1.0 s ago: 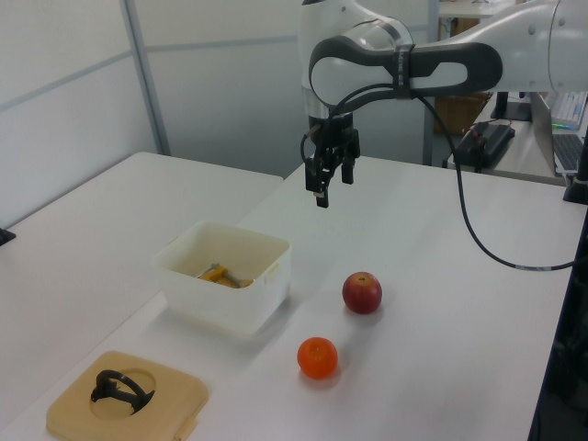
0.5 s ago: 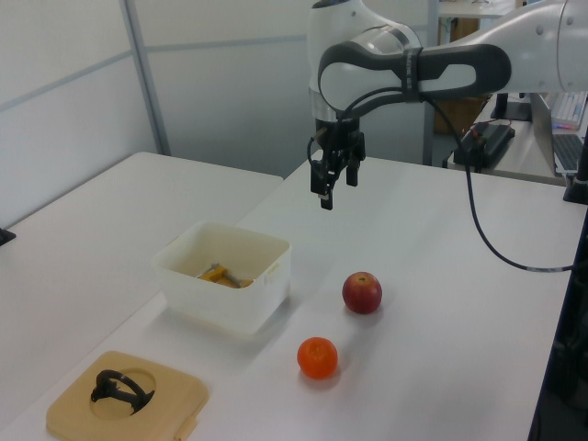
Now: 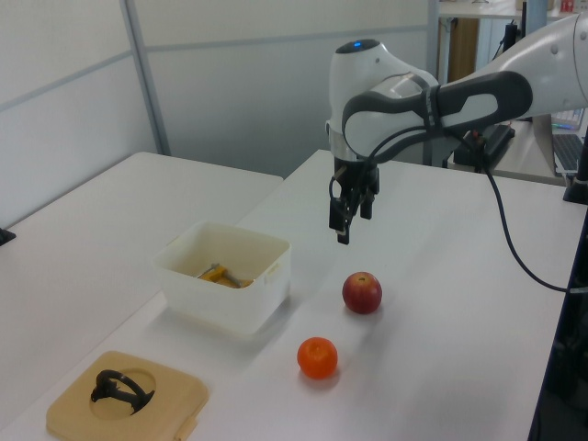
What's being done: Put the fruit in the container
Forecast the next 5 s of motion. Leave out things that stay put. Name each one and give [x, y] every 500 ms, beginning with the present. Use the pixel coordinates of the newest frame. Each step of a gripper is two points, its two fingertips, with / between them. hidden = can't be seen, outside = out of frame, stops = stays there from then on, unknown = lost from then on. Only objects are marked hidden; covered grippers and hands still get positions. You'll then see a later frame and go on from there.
red apple: [362, 293] [362, 293] [362, 293] [359, 293] [320, 247] [264, 245] [246, 268] [253, 278] stops
gripper: [365, 218]/[344, 241] [361, 247]/[343, 272] [372, 270]/[357, 298] [370, 282]/[358, 308] [333, 238]/[315, 260] [273, 228]/[250, 245] [268, 234]/[240, 252] [299, 260]/[275, 285] [323, 309]/[308, 343] [330, 327]/[320, 364] [334, 334]/[326, 372]

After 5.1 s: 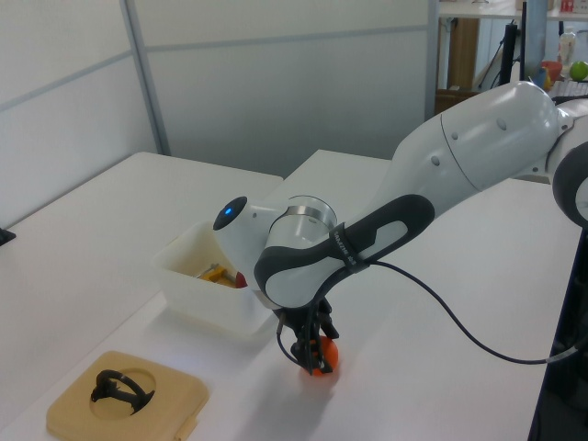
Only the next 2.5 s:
orange: [318, 356] [312, 354] [269, 296] [251, 258] hidden hidden
gripper: [334, 338]/[327, 371] [328, 338]/[322, 367] [288, 281]/[276, 304] [261, 242]/[243, 260] [274, 236]/[250, 259] [318, 215]/[294, 239]

